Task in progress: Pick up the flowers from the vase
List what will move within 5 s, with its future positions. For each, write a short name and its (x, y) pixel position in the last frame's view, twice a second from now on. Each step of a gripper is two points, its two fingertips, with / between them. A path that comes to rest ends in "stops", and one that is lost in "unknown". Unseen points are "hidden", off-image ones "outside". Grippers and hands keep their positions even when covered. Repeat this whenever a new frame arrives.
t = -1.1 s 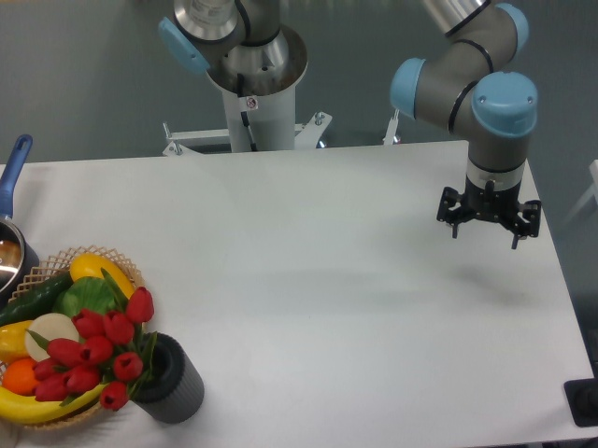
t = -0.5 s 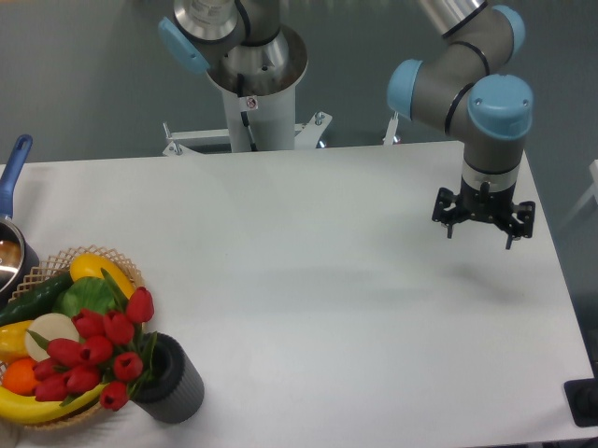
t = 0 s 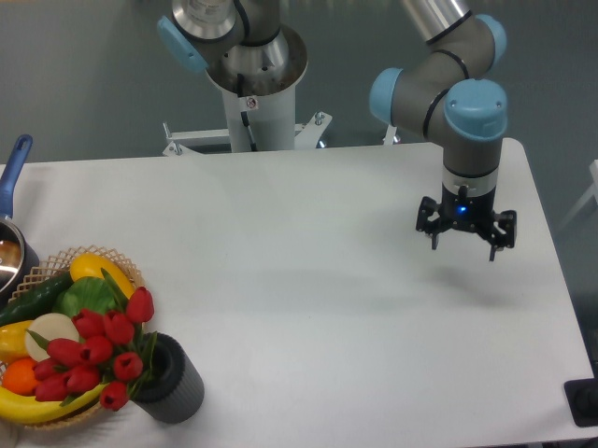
red tulip bouquet: (101, 353) (101, 353) (101, 353) (101, 353) (101, 353) (99, 356) (99, 357) (98, 358) (103, 355) (105, 331) (118, 312)
dark grey cylindrical vase: (166, 378) (166, 378) (166, 378) (166, 378) (166, 378) (164, 378) (164, 377) (163, 376) (157, 368) (158, 363) (158, 360)
gripper: (492, 254)/(439, 244) (438, 291)/(386, 273) (338, 323)/(290, 289) (246, 340)/(206, 294) (199, 357)/(166, 306) (170, 400)/(137, 343) (149, 399)/(119, 341) (131, 379)/(120, 359) (128, 365)/(124, 356) (125, 335)/(119, 325) (141, 319)/(135, 309)

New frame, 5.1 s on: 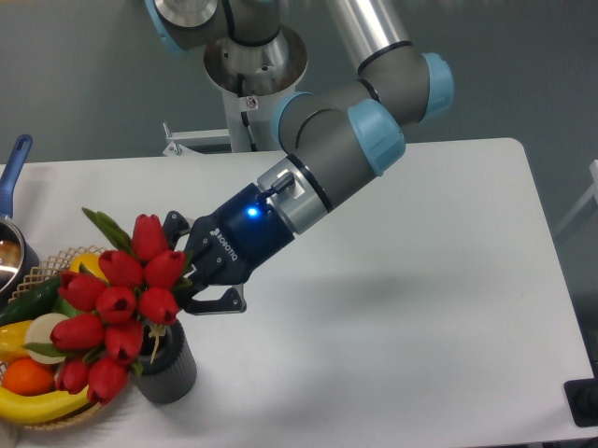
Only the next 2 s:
red tulip bouquet: (121, 308) (128, 287) (248, 285) (381, 294) (477, 306)
gripper: (143, 318)/(136, 307) (145, 299)/(138, 288) (195, 290)/(188, 280) (362, 298)/(352, 290) (487, 300)/(477, 298)

